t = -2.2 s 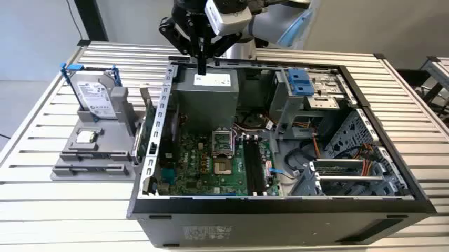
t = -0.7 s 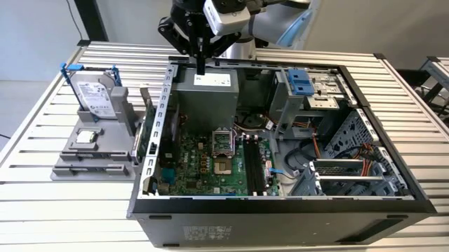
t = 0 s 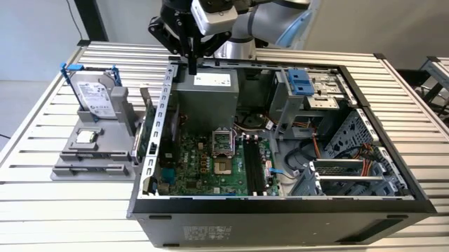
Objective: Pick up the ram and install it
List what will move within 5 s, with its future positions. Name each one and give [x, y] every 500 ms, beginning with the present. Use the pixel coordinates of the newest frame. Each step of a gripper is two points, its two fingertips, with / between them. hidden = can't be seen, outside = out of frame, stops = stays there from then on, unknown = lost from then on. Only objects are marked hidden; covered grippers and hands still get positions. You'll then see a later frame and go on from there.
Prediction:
gripper: [193, 71]/[193, 71] [187, 71]/[187, 71] [180, 71]/[180, 71] [173, 70]/[173, 70] [166, 70]/[166, 70] [158, 70]/[158, 70] [151, 70]/[151, 70] [143, 69]/[143, 69] [136, 69]/[136, 69] [128, 69]/[128, 69] [121, 69]/[121, 69]

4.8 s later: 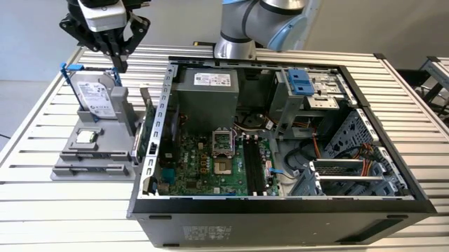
gripper: [124, 69]/[124, 69] [116, 68]/[116, 68] [109, 68]/[109, 68] [102, 68]/[102, 68] [95, 68]/[95, 68] [87, 67]/[87, 67] [79, 67]/[79, 67] [73, 67]/[73, 67] [72, 67]/[72, 67] [69, 72]/[69, 72] [64, 79]/[64, 79]

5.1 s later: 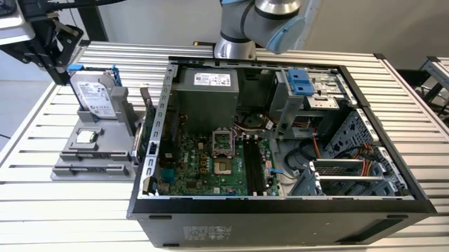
gripper: [63, 81]/[63, 81] [58, 89]/[58, 89] [52, 97]/[52, 97] stops

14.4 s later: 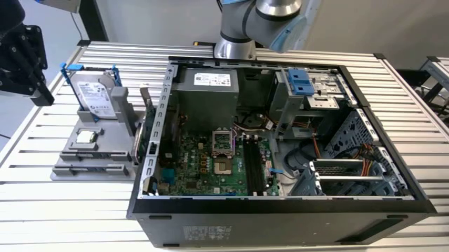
gripper: [45, 101]/[45, 101] [45, 101]/[45, 101] [47, 93]/[40, 106] [50, 76]/[30, 117] [50, 76]/[30, 117] [50, 76]/[30, 117] [45, 101]/[45, 101] [45, 101]/[45, 101] [45, 101]/[45, 101] [45, 101]/[45, 101] [50, 76]/[30, 117]

